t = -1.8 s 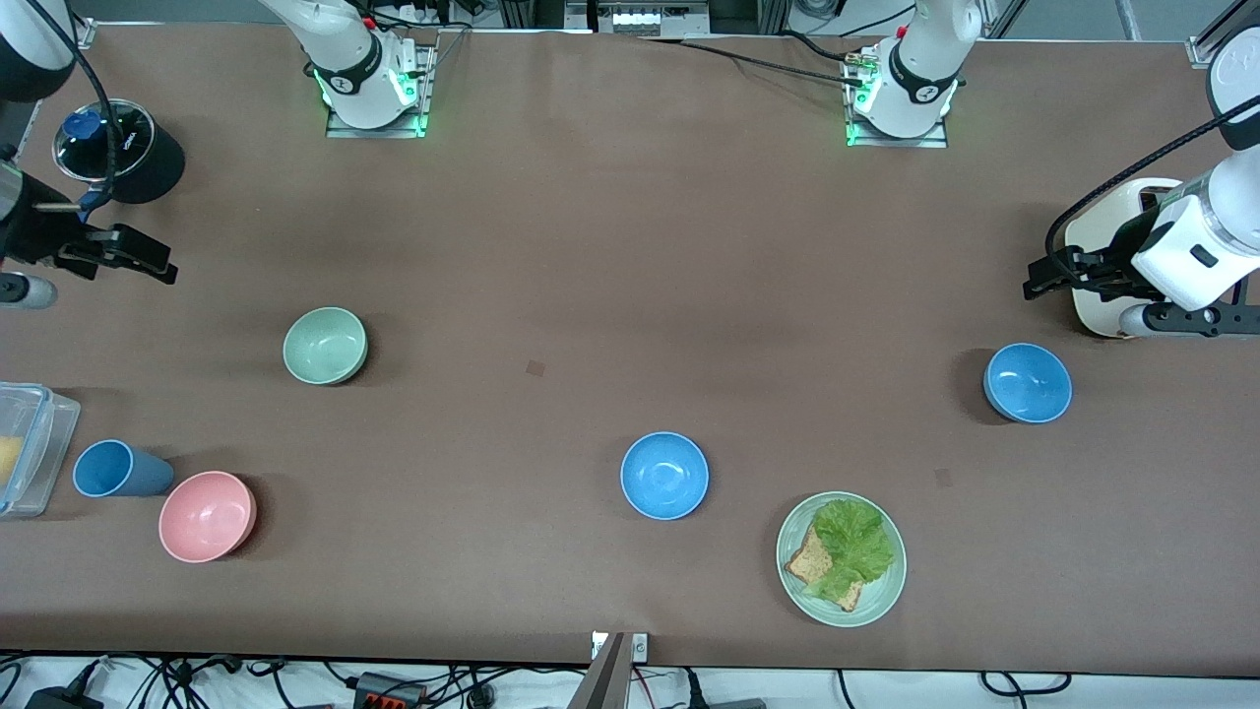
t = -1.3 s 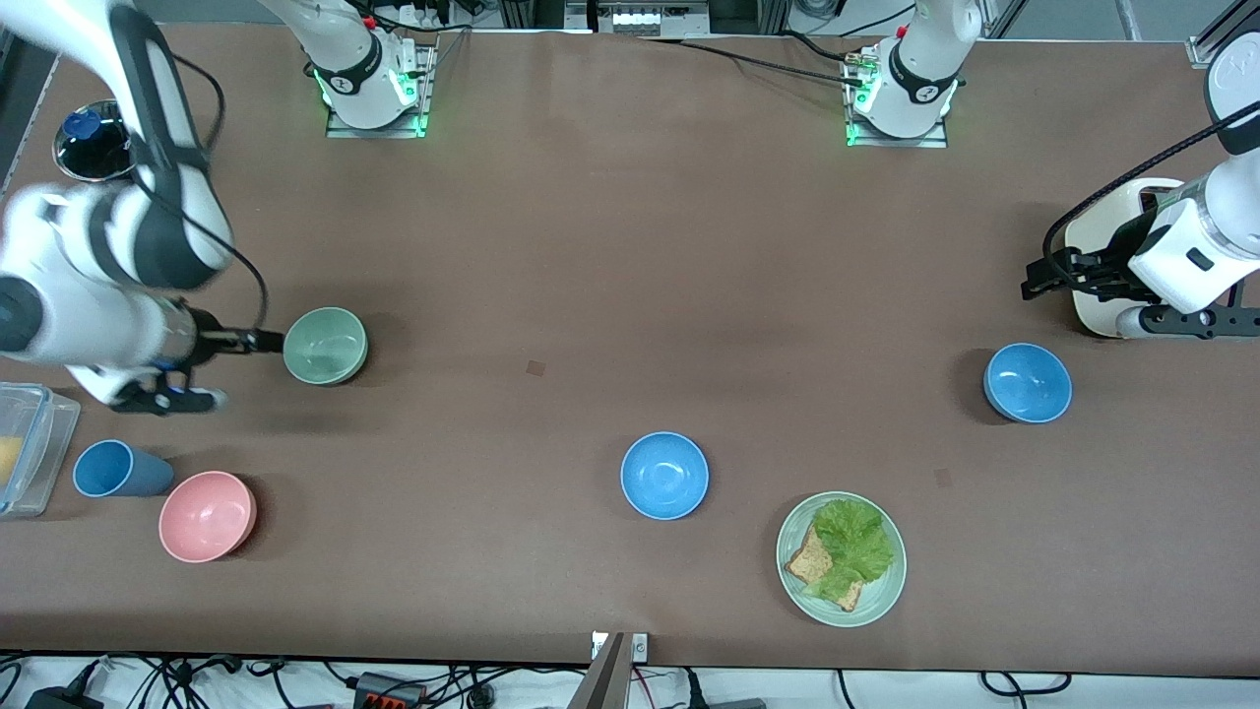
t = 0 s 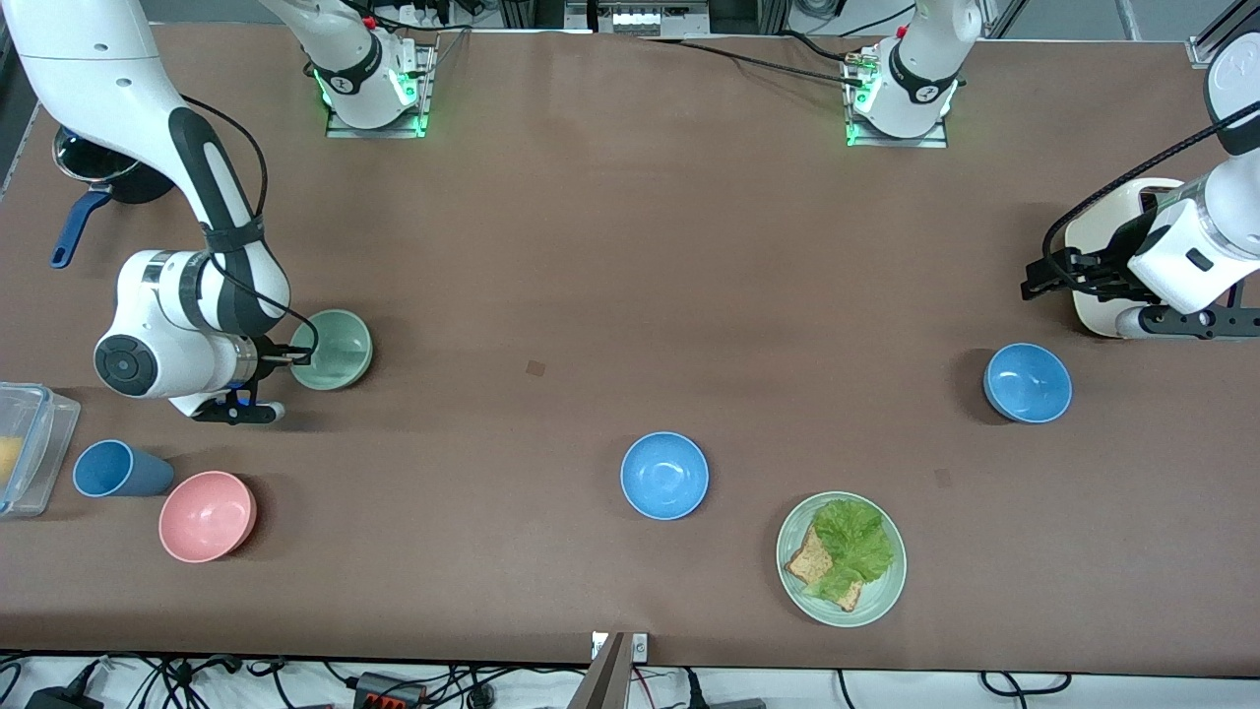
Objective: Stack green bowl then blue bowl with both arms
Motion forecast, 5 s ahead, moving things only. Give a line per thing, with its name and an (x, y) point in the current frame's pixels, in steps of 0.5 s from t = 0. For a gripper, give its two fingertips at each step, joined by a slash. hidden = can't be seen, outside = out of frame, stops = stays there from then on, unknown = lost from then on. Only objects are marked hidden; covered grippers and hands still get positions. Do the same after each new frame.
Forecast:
green bowl: (331, 349) (371, 361) (464, 350) (545, 340) (618, 330) (643, 328) stops
blue bowl: (1028, 382) (1028, 382) (1028, 382) (1028, 382) (1028, 382) (1028, 382) (1028, 382) (1028, 382) (1028, 382) (1029, 382) (1002, 382)
robot's left gripper: (1025, 294)/(1094, 296) (1026, 294)/(1095, 296) (1026, 294)/(1094, 296) (1024, 298)/(1092, 299) (1004, 320)/(1067, 321) (1012, 362)/(1072, 370) (1033, 369)/(1088, 376) (1046, 385)/(1098, 394) (1042, 387)/(1079, 395) (1057, 391)/(1068, 394) (1044, 394)/(1046, 394)
robot's right gripper: (294, 352)/(299, 352) (325, 360)/(327, 360) (435, 352)/(437, 352) (500, 343)/(503, 343) (582, 328)/(585, 328) (600, 330)/(603, 330) (605, 332)/(622, 332) (541, 335)/(599, 337) (410, 342)/(473, 354) (302, 346)/(366, 360) (178, 340)/(245, 350)

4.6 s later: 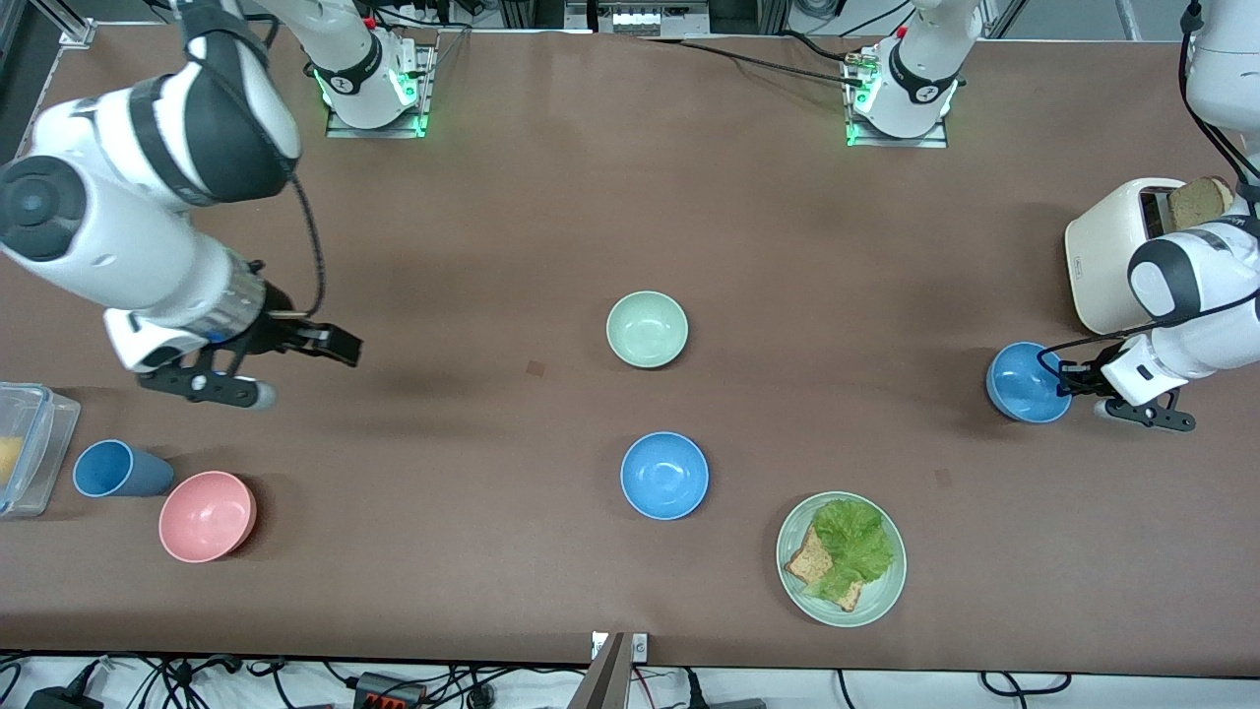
blue bowl: (1030, 382) (995, 382) (909, 357) (795, 338) (661, 323) (650, 323) stops
robot's left gripper: (1059, 392)/(1064, 393) (1029, 394)/(1032, 394) (962, 368)/(964, 368) (824, 332)/(827, 332) (690, 308)/(692, 307) (680, 309)/(682, 308) (683, 310)/(685, 309) (679, 310)/(681, 309) (681, 313)/(683, 312) (682, 323)/(693, 317) (711, 334)/(724, 326)
robot's right gripper: (286, 347)/(351, 359) (143, 333)/(212, 342) (77, 301)/(150, 309) (69, 289)/(144, 294) (93, 276)/(165, 279) (88, 275)/(160, 278) (84, 275)/(157, 278) (80, 274)/(153, 278) (89, 267)/(162, 270) stops

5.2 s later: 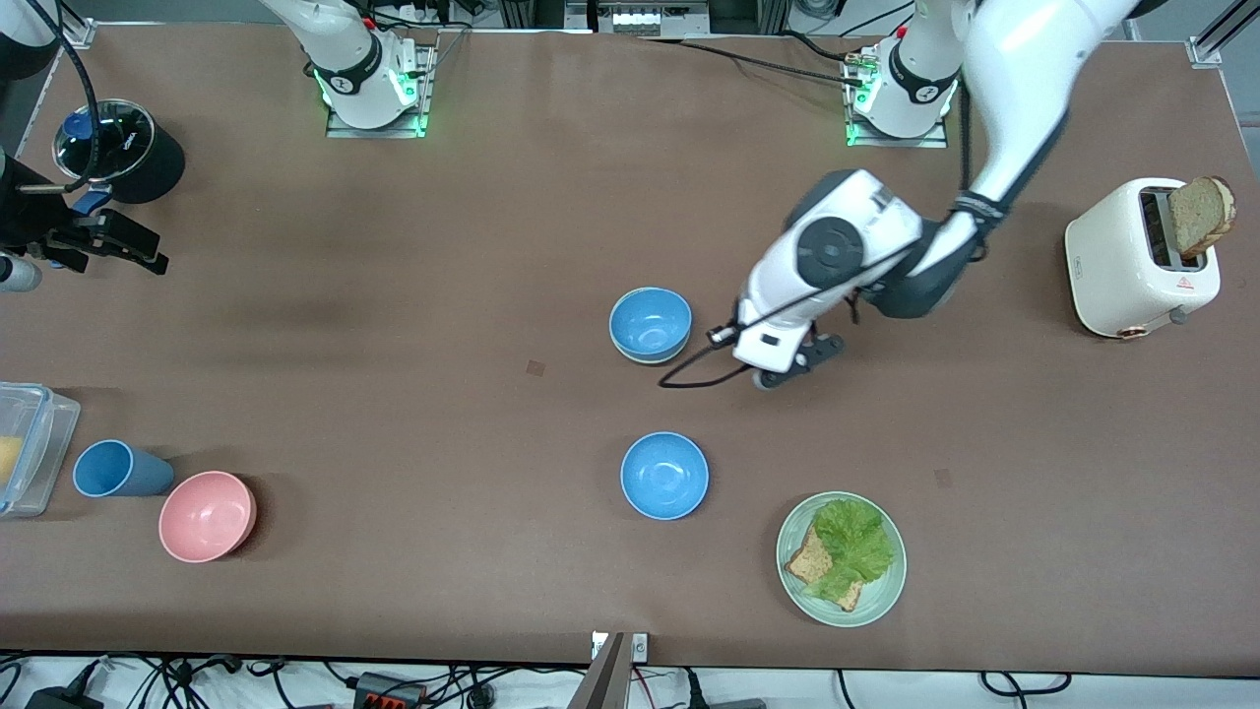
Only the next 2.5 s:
robot's left gripper: (727, 338)/(741, 331) (836, 355)/(855, 352) (930, 381)/(951, 385) (984, 370)/(1023, 380) (1041, 308)/(1116, 316) (1033, 300)/(1106, 307)

